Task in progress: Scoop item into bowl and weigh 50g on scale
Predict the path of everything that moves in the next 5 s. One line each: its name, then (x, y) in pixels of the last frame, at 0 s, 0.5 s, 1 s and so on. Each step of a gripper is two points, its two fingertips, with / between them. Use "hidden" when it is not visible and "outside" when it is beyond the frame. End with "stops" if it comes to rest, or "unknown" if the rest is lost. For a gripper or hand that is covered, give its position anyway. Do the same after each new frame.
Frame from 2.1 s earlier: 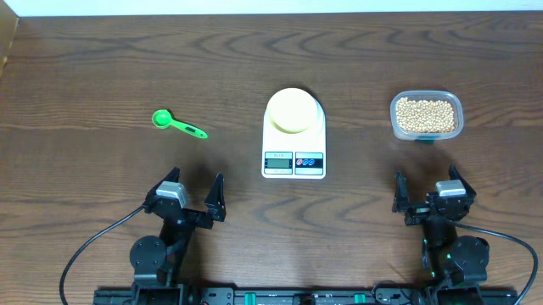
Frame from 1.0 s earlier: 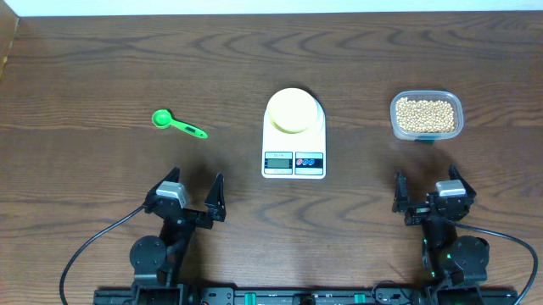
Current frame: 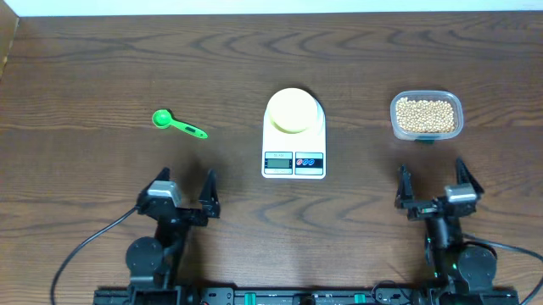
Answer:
green measuring scoop: (176, 124) (176, 124) (176, 124) (176, 124) (176, 124) (180, 121) (184, 123) (189, 125) stops
robot's left gripper: (167, 167)/(209, 171) (93, 51)/(159, 55) (109, 88)/(159, 87) (109, 106)/(148, 97) (122, 115)/(158, 107) (126, 121)/(161, 114) (133, 132)/(168, 125) (136, 127)/(173, 121) (137, 129)/(172, 123) (138, 127)/(172, 121) (139, 134)/(172, 129)
robot's right gripper: (402, 165)/(453, 159) (457, 98)/(535, 89) (379, 61)/(429, 46) (326, 98)/(364, 78) (320, 113)/(358, 94) (323, 113)/(362, 96) (327, 109)/(368, 94) (326, 108)/(366, 94) (327, 108)/(368, 94) (328, 112)/(369, 99) (328, 112)/(370, 99)

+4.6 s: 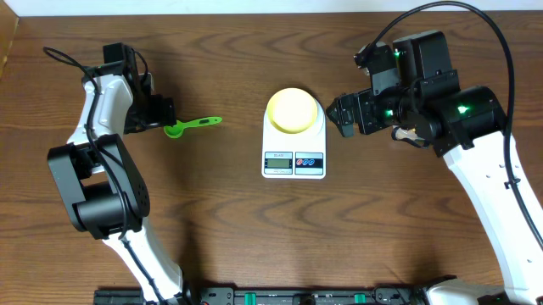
green measuring scoop: (189, 125) (189, 125) (189, 124) (187, 121) (188, 111) (207, 111) (226, 110) (248, 110) (273, 110) (298, 110) (309, 109)
robot's left gripper: (137, 128)/(171, 122) (140, 135)/(173, 130) (146, 133)/(170, 129) (157, 129)/(158, 129) (166, 123)/(168, 122) (180, 92)/(182, 92) (202, 104)/(204, 104) (221, 113)/(223, 114) (258, 98)/(260, 99) (283, 102)/(284, 103) (285, 99)/(286, 100)
robot's right gripper: (328, 112)/(370, 99) (328, 112)/(369, 99) (329, 113)/(370, 99) (328, 112)/(370, 98) (326, 97)/(367, 86) (339, 94)/(381, 83) (326, 94)/(362, 80) (314, 102)/(335, 88) (312, 109)/(326, 101) (312, 108)/(325, 102) (317, 105)/(322, 104)

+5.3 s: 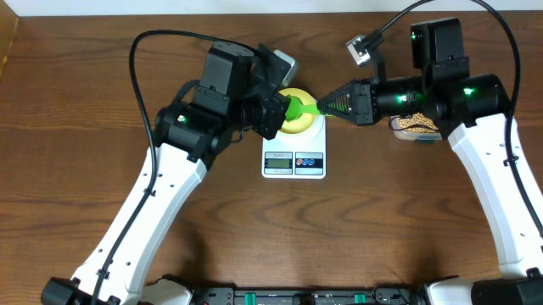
green measuring scoop: (311, 108) (311, 107) (322, 104) (390, 81) hidden hidden hidden hidden hidden hidden hidden
robot's left gripper: (286, 100)/(288, 101) (288, 96)/(289, 97) (270, 82)/(306, 106) (252, 87)/(291, 107) (250, 102)/(289, 116) (279, 137)/(315, 158) (302, 156)/(335, 178) stops
robot's right gripper: (319, 104)/(320, 104) (320, 104)/(320, 104) (330, 102)/(330, 102) (392, 84)/(392, 84) (429, 76)/(429, 76) (426, 80)/(426, 80) (422, 96)/(422, 96) (423, 102)/(423, 102) stops

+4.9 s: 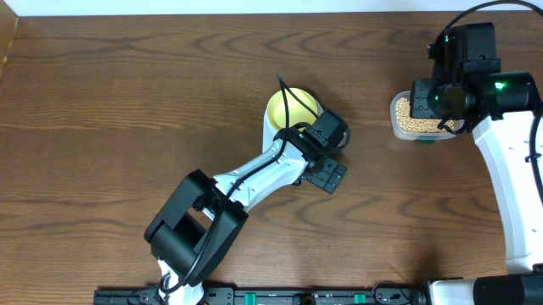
robot's left gripper: (302, 160)/(334, 180) (302, 160)/(333, 180) (299, 158)/(332, 179) (255, 138)/(299, 162) (240, 146)/(285, 170) (235, 144)/(281, 167) stops
robot's right gripper: (423, 101)/(423, 101) (423, 101)/(423, 101) (422, 100)/(422, 100) (424, 100)/(424, 100) (441, 98)/(441, 98) (450, 89)/(450, 89) (436, 108)/(436, 108) (442, 118)/(442, 118) (425, 120)/(425, 120) (432, 120)/(432, 120) (445, 119)/(445, 119)

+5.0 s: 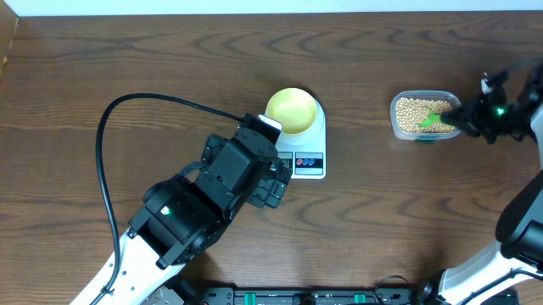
green measuring scoop: (437, 119) (449, 119) (447, 102) (392, 96) (334, 100) (302, 101) (294, 101) (296, 101) (295, 100) hidden hidden
robot's right gripper: (445, 119)/(445, 119) (462, 120)/(462, 120) (464, 106)/(464, 106) (424, 94)/(424, 94) (344, 101)/(344, 101) (310, 99)/(310, 99) (301, 101)/(301, 101) (304, 99)/(304, 99) (301, 99)/(301, 99) (302, 97)/(302, 97) (329, 80)/(329, 80)

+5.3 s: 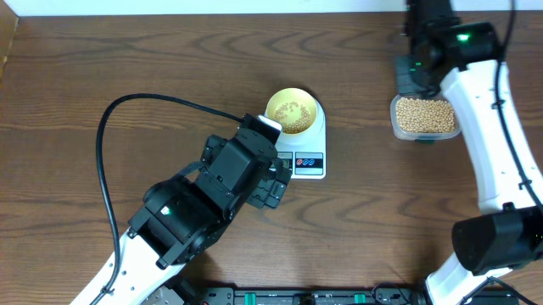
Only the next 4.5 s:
green measuring scoop: hidden (431, 111) (430, 113) hidden (435, 123) (435, 124) (441, 120) (448, 117) (441, 116) (419, 110)
robot's right gripper: (417, 81)/(417, 81) (428, 105)/(428, 105) (431, 108)/(431, 108) (426, 120)/(426, 120) (430, 121)/(430, 121) (435, 125)/(435, 125) (437, 122)/(437, 122) (464, 121)/(464, 121) (466, 125)/(466, 125) (414, 117)/(414, 117)

